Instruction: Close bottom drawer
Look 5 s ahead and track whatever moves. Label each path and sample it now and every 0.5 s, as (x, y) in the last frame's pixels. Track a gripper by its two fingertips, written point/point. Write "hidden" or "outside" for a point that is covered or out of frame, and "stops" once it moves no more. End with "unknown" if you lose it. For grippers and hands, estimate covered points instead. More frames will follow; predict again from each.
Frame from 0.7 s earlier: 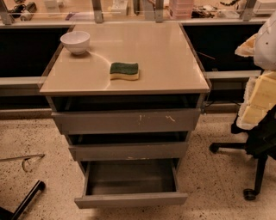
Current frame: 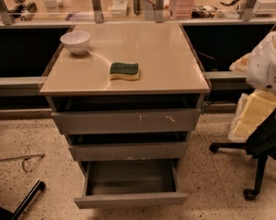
robot gripper: (230, 68)/(234, 139) (218, 90)/(220, 155) (205, 113)/(205, 172) (192, 134)/(191, 186) (179, 153)/(177, 198) (178, 158)/(176, 202) (177, 166)/(175, 211) (173, 176)/(172, 218) (163, 183)/(166, 218) (163, 185)/(168, 218) (163, 188)/(168, 218)

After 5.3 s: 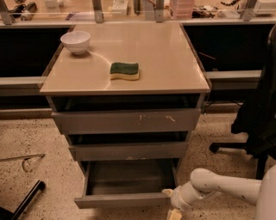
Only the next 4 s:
gray drawer: (131, 184) (131, 184) (131, 184) (131, 183) (131, 181) (131, 176) (131, 171) (130, 170) (130, 168)
robot gripper: (163, 191)/(169, 218) (162, 196)/(168, 218) (160, 202)/(166, 218) (157, 201)/(163, 218) (156, 196)/(161, 218) (153, 191)/(158, 218) (151, 186)/(156, 218) (146, 179)/(150, 211) (141, 171)/(145, 203)

